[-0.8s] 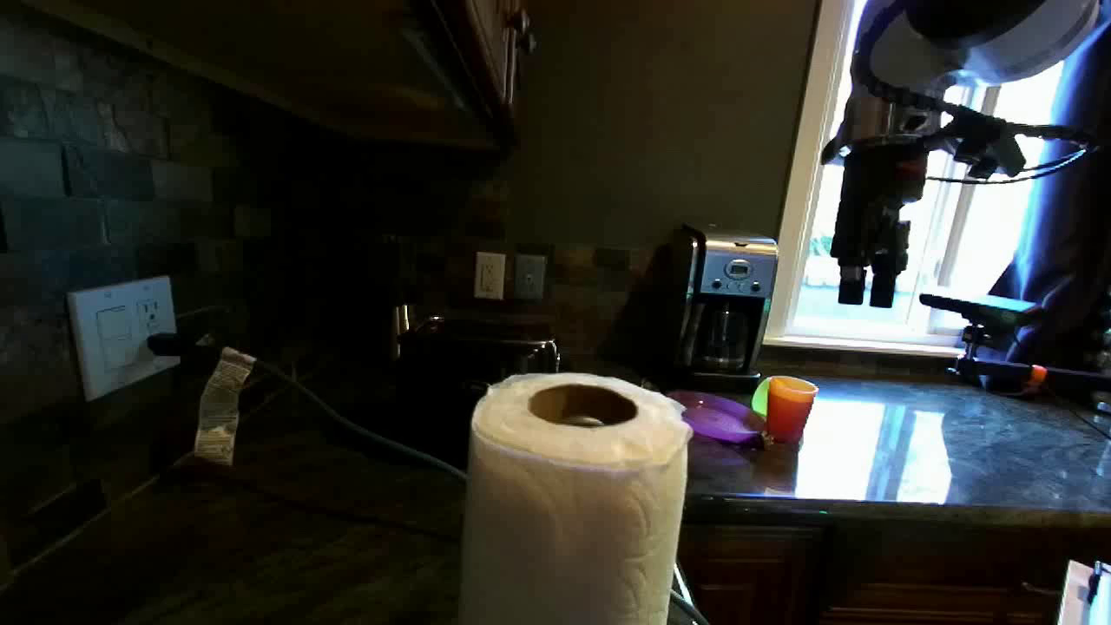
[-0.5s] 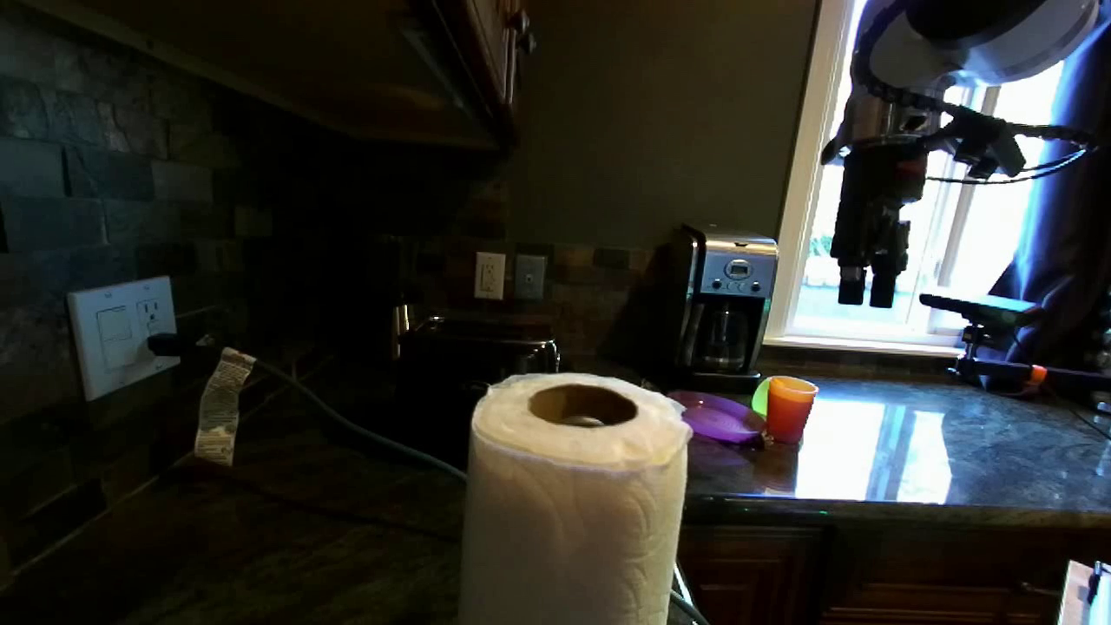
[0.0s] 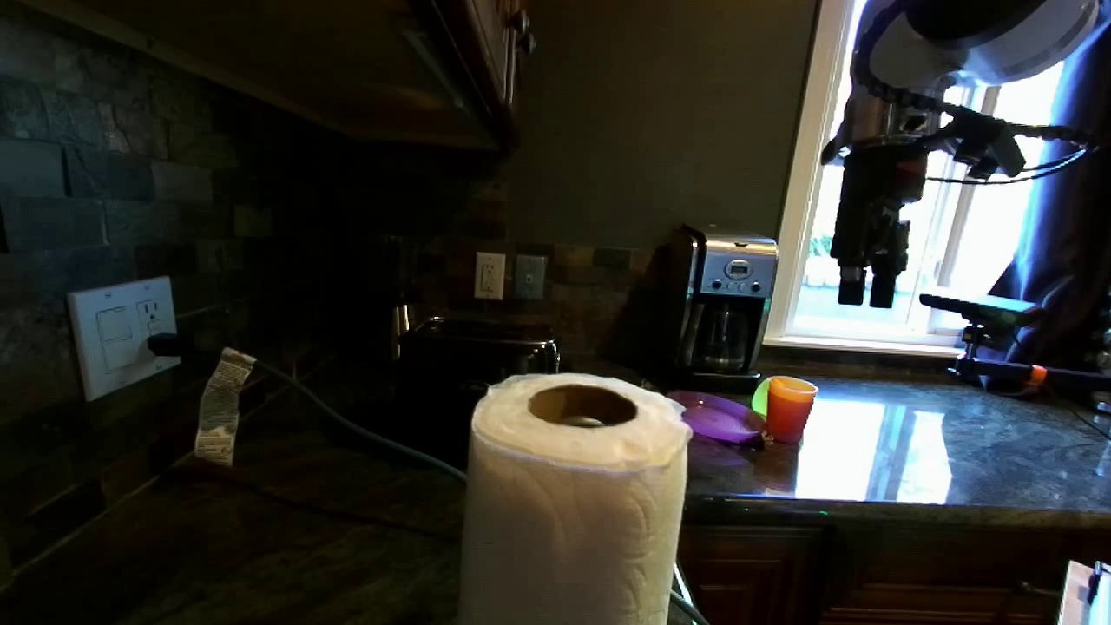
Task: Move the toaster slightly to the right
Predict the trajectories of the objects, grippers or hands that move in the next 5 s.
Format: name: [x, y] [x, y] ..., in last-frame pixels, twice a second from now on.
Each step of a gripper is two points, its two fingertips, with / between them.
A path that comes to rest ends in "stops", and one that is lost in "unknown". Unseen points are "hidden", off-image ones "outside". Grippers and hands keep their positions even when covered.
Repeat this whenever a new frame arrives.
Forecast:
gripper: [879, 308]/[852, 307] [811, 318]/[775, 313] [686, 366]/[642, 355] [581, 385]/[541, 376] [513, 392]/[501, 390] [497, 407]/[496, 407] [478, 406]/[477, 406] [433, 421]/[433, 421] [414, 436]/[413, 436] [412, 435]/[412, 435] [420, 425]/[420, 425]

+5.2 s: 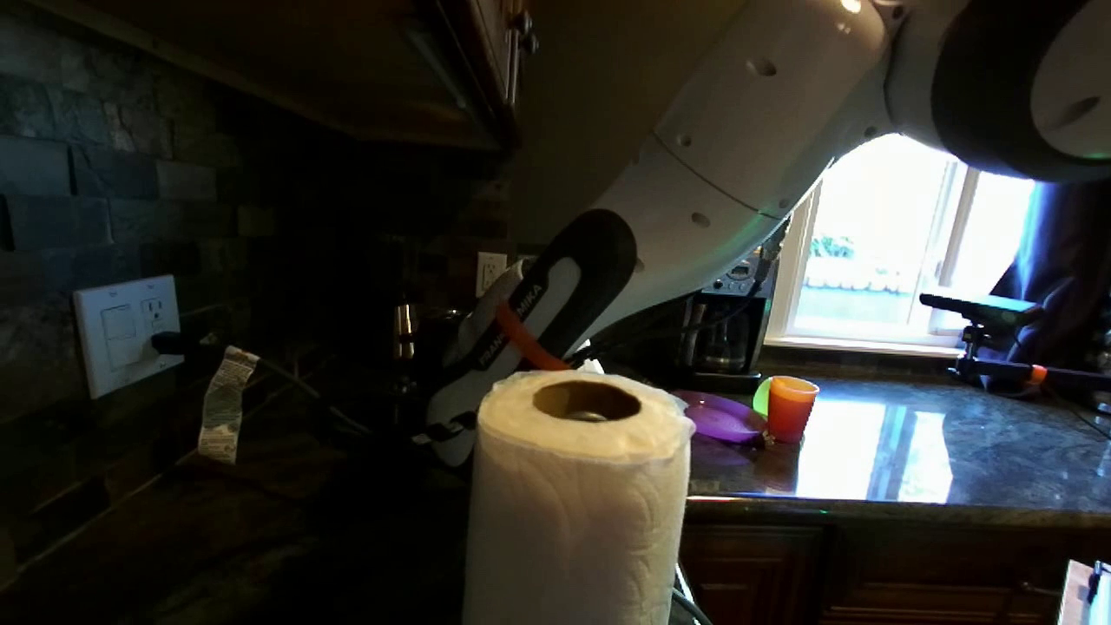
black and chrome toaster: [488, 377] [506, 370] [528, 366] [550, 362] [566, 359] stops
gripper: [421, 421]/[420, 421] [427, 401]/[426, 401] [454, 368]/[454, 368] [471, 364]/[470, 364] [498, 360]/[497, 360] [504, 377]/[504, 377] [499, 364]/[499, 364] [451, 320]/[451, 320] [403, 293]/[403, 293] [450, 345]/[450, 345] [622, 369]/[621, 370]

